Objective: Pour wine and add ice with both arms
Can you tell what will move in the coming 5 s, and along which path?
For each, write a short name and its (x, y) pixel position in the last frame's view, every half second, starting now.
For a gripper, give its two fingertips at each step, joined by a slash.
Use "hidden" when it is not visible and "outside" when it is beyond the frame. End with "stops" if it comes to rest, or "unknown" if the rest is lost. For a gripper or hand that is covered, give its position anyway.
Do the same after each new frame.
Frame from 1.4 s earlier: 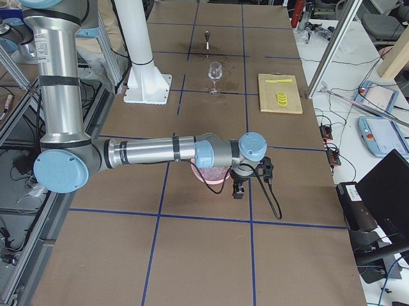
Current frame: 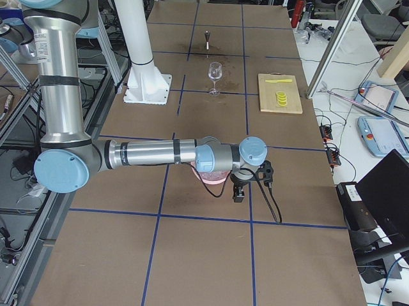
robot's left gripper: outside outside/(229, 2) (224, 15)/(220, 19) (217, 23)/(212, 28) (214, 25)/(209, 31) (210, 28)/(205, 34) (207, 30)/(203, 36) (206, 33)/(202, 38) (206, 35)/(203, 41) stops

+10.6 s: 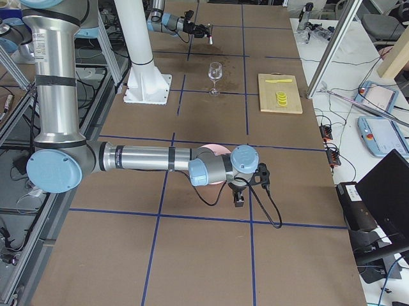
steel jigger: (210, 34) (212, 39) (214, 42) (217, 45) (218, 46) (220, 48) (221, 49) (222, 49) (223, 50) (223, 47) (223, 40)
robot's left gripper: (210, 35)/(209, 37) (211, 40)/(211, 42) (216, 42)/(215, 45) (218, 45)/(217, 48) (218, 48)/(217, 51) (220, 49)/(219, 53) (222, 48)/(221, 52) (224, 48)/(223, 51) (224, 48)/(223, 51) (224, 47)/(223, 50) (225, 39)/(224, 42)

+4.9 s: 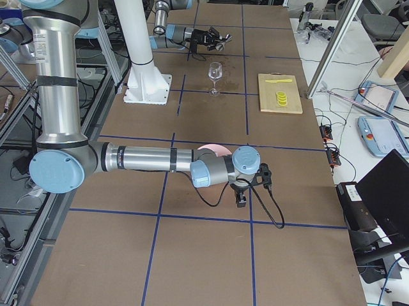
steel jigger: (224, 43) (221, 32) (218, 27) (213, 27) (209, 28) (207, 29) (206, 30) (205, 32) stops
robot's left gripper: (225, 41)/(224, 44) (223, 31)/(223, 35) (222, 16)/(221, 19) (217, 16)/(217, 19) (209, 27)/(208, 29) (206, 30)/(205, 32) (204, 34)/(203, 35) (205, 31)/(204, 33) (205, 33)/(203, 35) stops

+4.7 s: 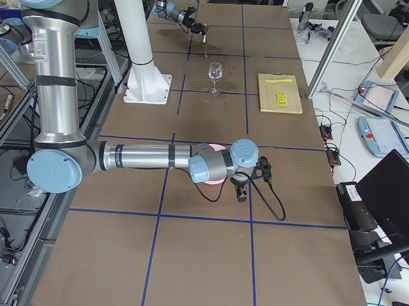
robot's left gripper: (204, 34)/(203, 35) (203, 35)/(202, 36) (203, 35)/(201, 36) (203, 33)/(198, 37) (202, 29)/(194, 33) (204, 20)/(197, 24) (214, 11)/(207, 17) (230, 7)/(224, 15) (239, 3)/(234, 10) (239, 0)/(237, 6) outside/(235, 4)
robot's right gripper: (234, 175)/(239, 196) (234, 176)/(239, 196) (234, 176)/(238, 196) (234, 176)/(238, 197) (234, 175)/(238, 196) (234, 176)/(238, 196) (233, 176)/(238, 196) (234, 175)/(238, 195) (235, 173)/(239, 194) (236, 169)/(239, 189) (230, 156)/(231, 174)

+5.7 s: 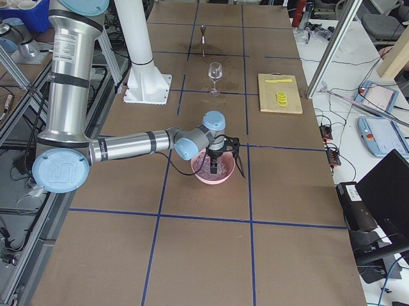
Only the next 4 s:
clear ice cube: (213, 173) (215, 162) (217, 150) (216, 108) (215, 67) (214, 61) hidden hidden (215, 75)
robot's left gripper: (232, 0)/(233, 5) (232, 0)/(232, 5) (231, 0)/(232, 5) (231, 0)/(231, 5) (231, 0)/(231, 5) (231, 0)/(231, 5) (231, 0)/(231, 5) outside/(229, 1) outside
robot's right gripper: (215, 156)/(214, 172) (215, 162)/(214, 170) (219, 143)/(218, 147) (225, 92)/(223, 96) (217, 61)/(216, 64) (215, 58)/(213, 62) (218, 57)/(213, 68) (229, 80)/(224, 93) (242, 122)/(241, 138)

